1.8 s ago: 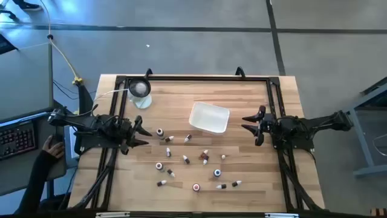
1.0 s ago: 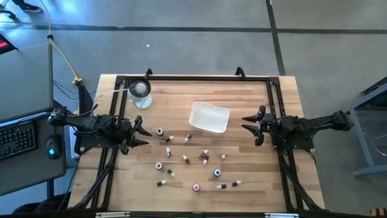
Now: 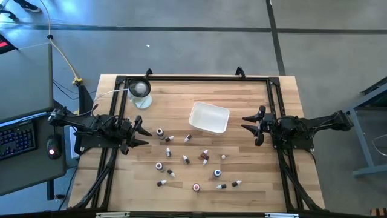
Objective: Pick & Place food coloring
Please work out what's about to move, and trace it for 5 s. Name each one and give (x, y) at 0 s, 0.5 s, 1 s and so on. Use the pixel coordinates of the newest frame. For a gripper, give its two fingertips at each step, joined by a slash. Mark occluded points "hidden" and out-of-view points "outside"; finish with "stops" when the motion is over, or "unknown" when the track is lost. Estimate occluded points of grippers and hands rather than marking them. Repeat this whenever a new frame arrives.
robot's left gripper: (152, 137)/(149, 143) (152, 137)/(149, 143) (152, 137)/(149, 143) (152, 137)/(149, 143) (152, 137)/(149, 143) (152, 137)/(149, 143) (152, 137)/(149, 143) (152, 133)/(150, 139) (153, 135)/(150, 141) (155, 124)/(154, 130) (161, 126)/(162, 132)
robot's right gripper: (241, 125)/(242, 119) (241, 125)/(242, 119) (241, 125)/(242, 119) (241, 125)/(242, 119) (241, 125)/(242, 119) (241, 125)/(242, 119) (241, 125)/(242, 119) (241, 125)/(242, 119) (241, 124)/(242, 119) (248, 113)/(249, 108) (250, 108)/(253, 103)

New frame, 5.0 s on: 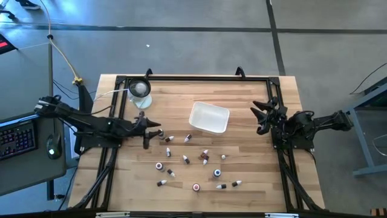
black food coloring bottle: (160, 133) (161, 133) (167, 128) hidden hidden hidden hidden (200, 108) stops
robot's left gripper: (161, 126)/(162, 132) (162, 127)/(163, 131) (167, 122)/(167, 122) (203, 112)/(203, 112) (206, 101)/(206, 101) (204, 100)/(206, 102) (205, 92)/(206, 95) (185, 97)/(185, 100) (162, 131)/(161, 134) (164, 140)/(163, 143) (167, 139)/(166, 142)
robot's right gripper: (250, 108)/(253, 103) (250, 108)/(252, 103) (251, 108)/(252, 103) (251, 108)/(252, 103) (250, 110)/(251, 106) (250, 110)/(251, 106) (249, 111)/(250, 107) (245, 123)/(244, 117) (214, 151)/(212, 145) (214, 173)/(211, 167) (215, 176)/(212, 171)

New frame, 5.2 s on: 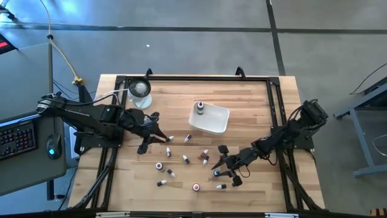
blue food coloring bottle: (216, 173) (214, 170) (202, 121) (208, 111) (210, 112) (207, 116) (202, 121) (200, 123) (200, 123) hidden hidden
robot's left gripper: (167, 139)/(166, 142) (167, 139)/(166, 142) (169, 132)/(168, 135) stops
robot's right gripper: (214, 176)/(212, 171) (210, 168)/(210, 168) (204, 116)/(204, 115) (208, 105)/(208, 104) (207, 105)/(208, 104) (205, 104)/(206, 104) (204, 115)/(205, 112) (202, 125)/(203, 120) (196, 129)/(196, 125) (198, 127)/(197, 122) (200, 119)/(199, 114)

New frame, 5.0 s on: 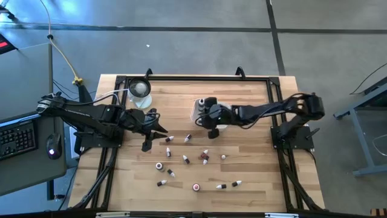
blue food coloring bottle: hidden (201, 119) (201, 120) (201, 118) (202, 113) (201, 119) (202, 127) stops
robot's left gripper: (168, 133)/(167, 136) (168, 130)/(168, 133) (168, 130)/(168, 133) (168, 130)/(168, 133) (170, 124)/(170, 127) (188, 123)/(188, 126) (193, 126)/(193, 130) (193, 126)/(193, 130) (193, 125)/(193, 129) (198, 126)/(198, 130) (198, 127)/(198, 128)
robot's right gripper: (200, 119)/(199, 114) (206, 117)/(205, 112) (207, 123)/(205, 117) (207, 122)/(206, 118) (206, 115)/(205, 111) (202, 122)/(201, 118) (202, 129)/(200, 124) stops

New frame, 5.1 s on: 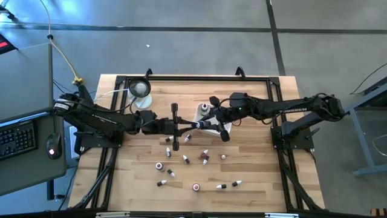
blue food coloring bottle: (201, 125) (199, 119) (199, 113) (200, 115) stops
red food coloring bottle: (196, 188) (196, 188) (196, 188) (196, 188) (196, 188) (196, 188) (196, 188) (196, 188) (196, 188) (196, 187) (193, 166)
robot's left gripper: (198, 126)/(198, 127) (198, 117)/(198, 117) (203, 111)/(203, 112) (202, 112)/(203, 114) (204, 106)/(205, 109) (178, 113)/(178, 116) (163, 147)/(161, 150) (165, 150)/(164, 153) stops
robot's right gripper: (201, 127)/(199, 121) (211, 123)/(211, 115) (216, 122)/(219, 114) (215, 122)/(218, 115) (215, 123)/(218, 115) (208, 135)/(210, 127) (200, 173)/(197, 164) (196, 189)/(192, 180) (197, 190)/(193, 182) (195, 189)/(192, 184) (191, 184)/(191, 183)

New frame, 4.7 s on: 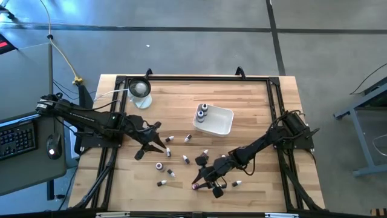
red food coloring bottle: (195, 187) (192, 152) (198, 122) stops
brown food coloring bottle: (160, 167) (160, 167) (160, 167) (160, 167) (160, 167) (160, 167) (160, 167) (161, 167) (175, 143) (196, 125) (211, 115)
robot's left gripper: (165, 149)/(164, 152) (168, 144)/(166, 147) (168, 143)/(167, 146) (168, 141)/(167, 144) (168, 141)/(167, 144) (167, 146)/(165, 149) (158, 167)/(156, 170) (162, 164)/(161, 167) (171, 147)/(171, 147) (200, 118)/(200, 119) (215, 111)/(215, 111)
robot's right gripper: (195, 188)/(193, 185) (184, 167)/(184, 166) (196, 119)/(196, 119) (195, 116)/(196, 115) (192, 119)/(193, 116) (190, 123)/(191, 118) (191, 135)/(191, 129) (190, 135)/(191, 129) (194, 133)/(195, 127) (222, 118)/(225, 113) (228, 115)/(231, 110)

